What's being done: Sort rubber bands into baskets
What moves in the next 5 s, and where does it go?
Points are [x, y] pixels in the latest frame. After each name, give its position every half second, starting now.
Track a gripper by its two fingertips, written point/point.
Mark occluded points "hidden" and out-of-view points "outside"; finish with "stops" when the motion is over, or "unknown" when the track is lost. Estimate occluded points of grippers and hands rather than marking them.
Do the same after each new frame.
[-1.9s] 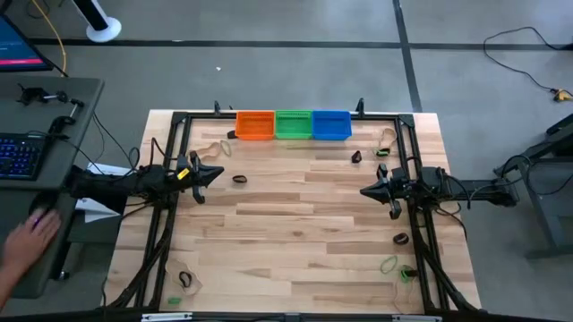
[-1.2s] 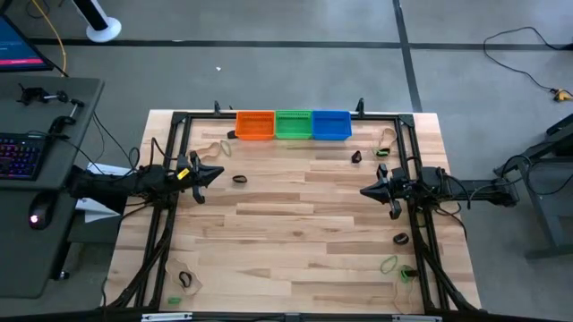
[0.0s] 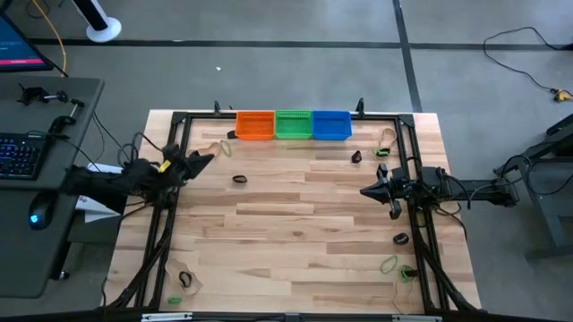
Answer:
black rubber band: [239, 179] [239, 179] [239, 179] hidden hidden hidden hidden [267, 175] hidden hidden hidden
robot's left gripper: [216, 155]/[216, 155] [241, 165]/[241, 165] [237, 175]/[239, 182] [239, 175]/[237, 186] [241, 174]/[239, 185] [239, 179]/[239, 185] [264, 178]/[264, 178] [270, 169]/[270, 169] [261, 121]/[261, 121] [258, 119]/[261, 124] [257, 126]/[263, 134]

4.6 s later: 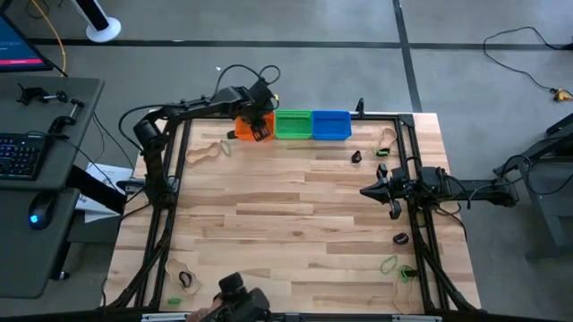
black rubber band: [356, 157] [356, 157] [356, 157] [356, 157] [356, 157] [356, 157] [356, 157] [353, 158] [338, 158] [307, 157] [283, 150]
robot's left gripper: [256, 118]/[260, 125] [260, 133]/[267, 140] [269, 178]/[271, 183] [254, 146]/[255, 150] [251, 133]/[250, 138] [250, 137]/[248, 143] [250, 137]/[248, 144] [250, 135]/[249, 142] [250, 133]/[249, 138] [249, 129]/[249, 134] [221, 106]/[213, 116]
robot's right gripper: [360, 192]/[360, 192] [360, 192]/[360, 192] [360, 191]/[360, 191] [371, 147]/[371, 147] [359, 158]/[365, 158] [347, 150]/[358, 151] [350, 160]/[361, 161] [348, 158]/[356, 158] [342, 160]/[342, 160] [313, 168]/[313, 168] [264, 125]/[264, 125]

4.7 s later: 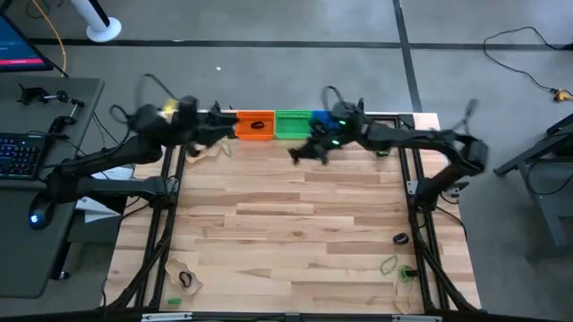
black rubber band: [295, 157] [276, 145] [257, 133] [249, 129] [249, 130] [249, 130] [249, 130] hidden hidden hidden hidden
black rubber band: [383, 151] hidden hidden [383, 151] [383, 151] [383, 151] [383, 151] [380, 149] [375, 143] stops
robot's left gripper: [238, 118]/[231, 126] [219, 106]/[211, 116] [222, 108]/[215, 117] [228, 113]/[222, 121] [231, 116]/[227, 124] [246, 113]/[242, 118] [261, 123]/[259, 127] stops
robot's right gripper: [289, 153]/[289, 153] [262, 119]/[262, 119] [254, 117]/[259, 115] [286, 140]/[292, 131] [345, 154]/[353, 148] [369, 149]/[379, 145] [369, 153]/[377, 148] [372, 150]/[374, 149] [367, 140]/[367, 140] [331, 114]/[331, 114] [332, 118]/[333, 117]

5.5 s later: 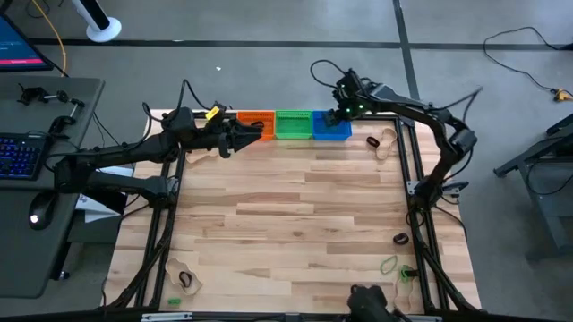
robot's left gripper: [263, 130]/[262, 135] [238, 198]/[239, 205] [189, 276]/[184, 289] [178, 294]/[173, 308] [177, 293]/[175, 307] [173, 293]/[171, 307] [175, 294]/[174, 304] [177, 301]/[177, 301] [186, 295]/[186, 295] [246, 182]/[246, 182] [302, 134]/[302, 134]
robot's right gripper: [326, 121]/[334, 118] [331, 132]/[337, 126] [328, 138]/[333, 131] [328, 139]/[333, 130] [328, 138]/[333, 130] [328, 138]/[333, 130] [328, 137]/[333, 130] [329, 136]/[334, 128] [329, 136]/[334, 128] [322, 137]/[326, 129] [324, 113]/[329, 107]

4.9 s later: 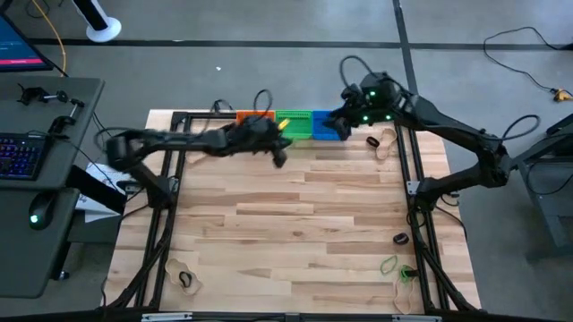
robot's left gripper: [293, 141]/[293, 141] [328, 120]/[328, 120] [324, 111]/[329, 116] [292, 139]/[296, 146] [260, 141]/[263, 144] [251, 130]/[252, 133] [250, 126]/[251, 129] [237, 107]/[235, 113] stops
robot's right gripper: [322, 121]/[327, 115] [325, 105]/[332, 101] [326, 103]/[333, 98] [333, 114]/[341, 109] [359, 139]/[369, 136] [362, 142]/[372, 139] [366, 145]/[367, 144] [323, 119]/[323, 119] [271, 122]/[271, 122] [255, 121]/[256, 121] [266, 123]/[273, 121]

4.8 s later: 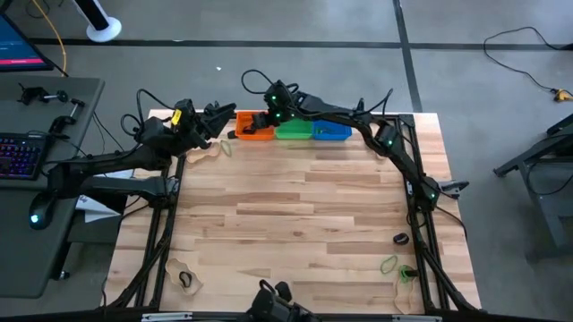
black rubber band: [370, 143] [370, 143] [370, 143] [370, 143] [371, 143] hidden hidden hidden [265, 128] stops
robot's left gripper: [236, 105]/[234, 110] [236, 105]/[234, 110] [236, 104]/[234, 109] [235, 103]/[233, 107] [235, 103]/[233, 107] [237, 104]/[236, 109] [238, 105]/[236, 109] [238, 105]/[236, 110] [241, 118]/[247, 120] [224, 125]/[230, 127] [225, 129]/[228, 134]
robot's right gripper: [256, 123]/[262, 122] [305, 118]/[313, 111] [362, 139]/[371, 136] [361, 146]/[370, 143] [367, 143]/[368, 143] [312, 120]/[312, 120] [259, 120]/[259, 120] [256, 108]/[261, 108] [274, 101]/[282, 97] [317, 89]/[326, 82] [315, 100]/[323, 92]

